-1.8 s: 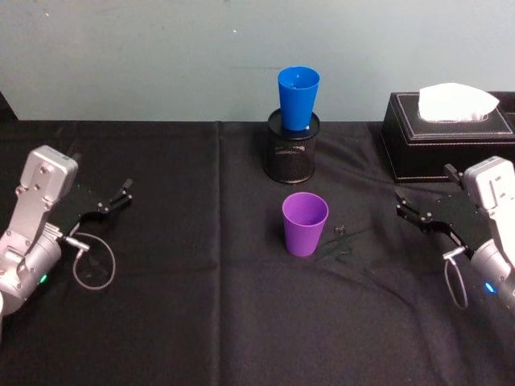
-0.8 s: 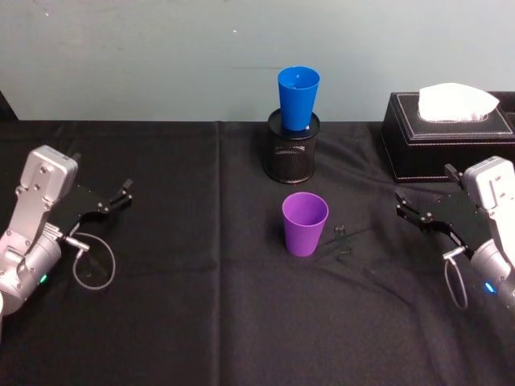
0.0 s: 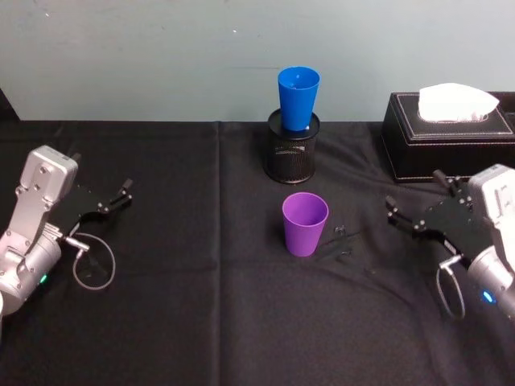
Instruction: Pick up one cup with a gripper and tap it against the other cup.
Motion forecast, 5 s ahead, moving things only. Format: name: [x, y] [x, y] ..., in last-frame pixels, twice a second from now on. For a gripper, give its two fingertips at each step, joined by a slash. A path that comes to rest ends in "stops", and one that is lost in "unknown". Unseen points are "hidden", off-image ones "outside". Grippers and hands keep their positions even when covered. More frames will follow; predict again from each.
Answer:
purple cup: [304, 224] [304, 224] [304, 224] [304, 224] [304, 224] [304, 224] [302, 222] [301, 220] [308, 194] [309, 171] [310, 157]
right gripper: [389, 199]/[437, 174] [337, 249]/[373, 212] [312, 247]/[344, 211] [292, 242]/[323, 207] [284, 234]/[316, 200] [281, 230]/[314, 196] [283, 229]/[313, 199] [286, 228]/[314, 200] [291, 198]/[319, 170] [292, 174]/[320, 148] [293, 160]/[321, 135]

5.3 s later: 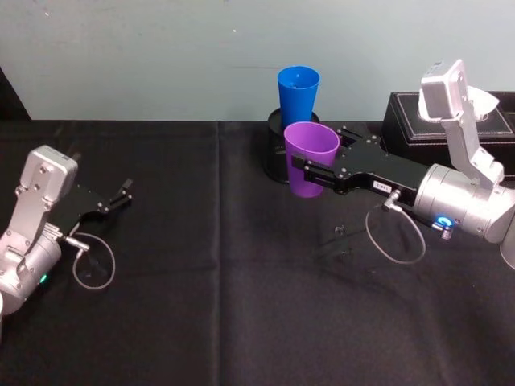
purple cup: [310, 158] [310, 158] [310, 158] [310, 158] [310, 158] [310, 158] [308, 158] [297, 152] [291, 140] [290, 127] [290, 117]
right gripper: [293, 161]/[321, 135] [293, 162]/[321, 136] [293, 162]/[321, 136] [293, 162]/[321, 136] [293, 162]/[321, 136] [293, 162]/[321, 136] [290, 162]/[319, 136] [280, 155]/[309, 130] [273, 141]/[302, 118] [272, 125]/[301, 106] [272, 114]/[301, 96]

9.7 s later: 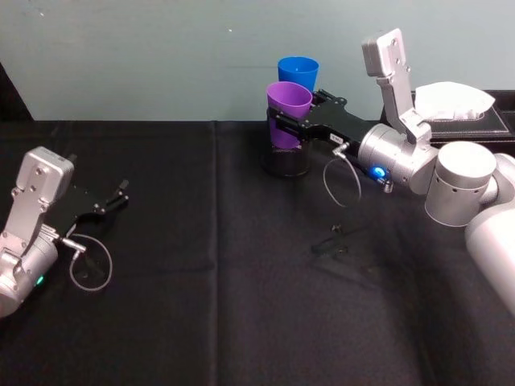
purple cup: [287, 114] [287, 114] [287, 114] [287, 114] [288, 122] [296, 151] [302, 179] [303, 201] [303, 213] [301, 218] [300, 219]
right gripper: [269, 112]/[299, 94] [269, 112]/[299, 94] [269, 112]/[299, 94] [269, 112]/[299, 94] [269, 121]/[299, 102] [278, 152]/[308, 130] [285, 182]/[314, 158] [285, 205]/[315, 180] [285, 217]/[314, 192] [284, 222]/[313, 197] [283, 224]/[312, 198]

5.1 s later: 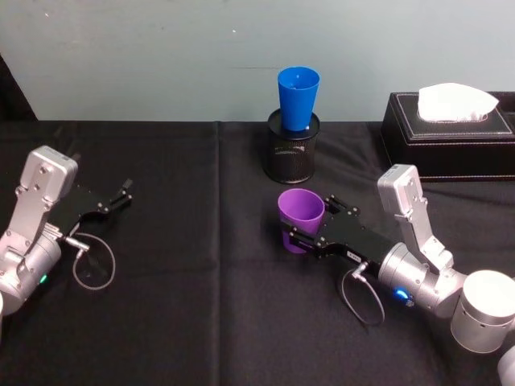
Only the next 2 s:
right gripper: [282, 224]/[311, 199] [280, 228]/[315, 195] [288, 196]/[327, 163] [311, 179]/[355, 156] [335, 162]/[383, 149]

